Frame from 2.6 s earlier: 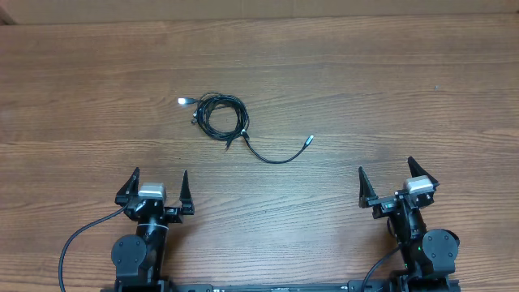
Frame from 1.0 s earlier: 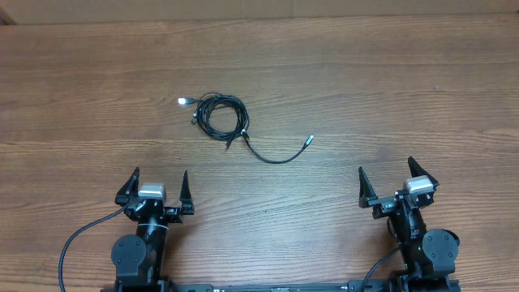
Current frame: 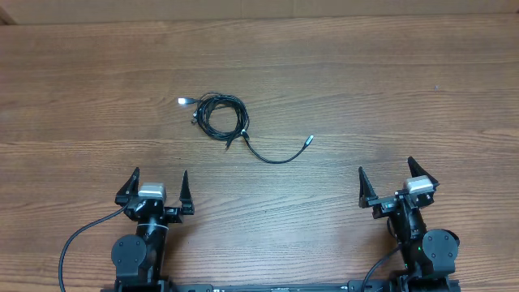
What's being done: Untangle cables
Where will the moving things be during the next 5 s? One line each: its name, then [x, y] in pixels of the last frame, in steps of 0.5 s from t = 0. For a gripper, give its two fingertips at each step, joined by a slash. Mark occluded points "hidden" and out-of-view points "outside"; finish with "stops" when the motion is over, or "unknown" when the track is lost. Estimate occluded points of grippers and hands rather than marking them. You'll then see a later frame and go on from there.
robot's left gripper: [141, 170]/[184, 172] [139, 169]/[184, 171] [149, 170]/[194, 179] [134, 170]/[186, 182] [161, 145]/[203, 153] [186, 161]/[219, 151] [208, 161]/[208, 161] [204, 146]/[215, 141] [200, 139]/[215, 130] [205, 131]/[218, 123] [214, 135]/[222, 133]
robot's right gripper: [363, 170]/[407, 160] [364, 169]/[408, 160] [365, 166]/[408, 156] [381, 172]/[428, 157] [374, 151]/[419, 143] [325, 153]/[351, 156] [321, 161]/[321, 162] [312, 162]/[315, 163] [292, 168]/[312, 169] [280, 170]/[311, 167] [283, 169]/[316, 167]

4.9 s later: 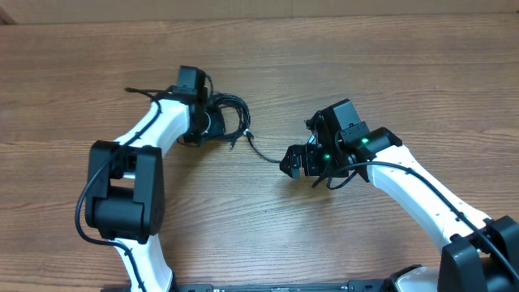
coiled black cable bundle: [234, 125] [237, 131] [233, 158] [233, 177] [234, 184] [235, 184] stops
robot's left gripper: [212, 135]/[222, 131] [210, 144]/[221, 142] [196, 173]/[215, 172] [189, 194]/[213, 194] [203, 195]/[229, 195] [196, 167]/[222, 167] [197, 177]/[221, 177] [198, 177]/[226, 176] [198, 177]/[233, 173] [200, 177]/[231, 173] [203, 176]/[229, 173]
robot's right gripper: [283, 168]/[315, 167] [283, 169]/[316, 167] [283, 168]/[316, 167] [284, 170]/[316, 169] [288, 174]/[314, 174] [283, 168]/[314, 169] [283, 168]/[314, 169] [282, 166]/[314, 167] [281, 164]/[313, 164] [280, 162]/[312, 162] [279, 158]/[310, 158]

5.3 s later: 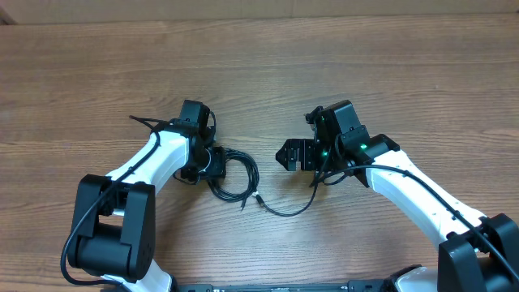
coiled black cable bundle: [242, 182] [251, 179] [252, 178] [253, 177] [258, 176] [265, 177] [266, 178] [266, 179] stops
robot's left gripper: [211, 175]/[225, 173] [223, 174]/[227, 174] [226, 173]/[226, 173] [226, 173]/[226, 173] [231, 170]/[231, 170] [240, 172]/[240, 172] [241, 173]/[241, 173] [241, 173]/[243, 172] [235, 174]/[248, 171] [239, 172]/[240, 172] [241, 173]/[241, 173]
robot's right gripper: [279, 158]/[310, 158] [279, 158]/[310, 157] [278, 157]/[310, 156] [278, 157]/[310, 156] [274, 156]/[304, 156] [269, 158]/[297, 160] [275, 153]/[305, 157] [276, 153]/[307, 156] [276, 153]/[307, 156] [277, 151]/[308, 154] [271, 155]/[278, 155]

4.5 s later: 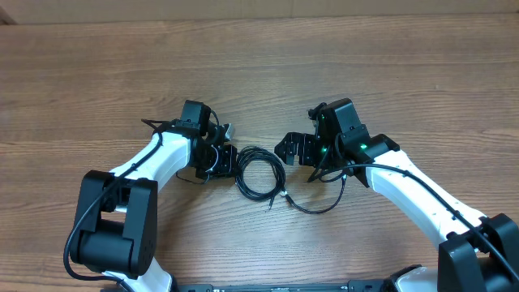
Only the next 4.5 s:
robot's right gripper: [278, 151]/[309, 155] [274, 153]/[277, 154] [264, 174]/[275, 176] [269, 176]/[269, 176] [260, 180]/[266, 181] [280, 185]/[288, 187] [288, 195]/[303, 199] [284, 206]/[284, 206] [268, 176]/[268, 176] [268, 180]/[268, 180]

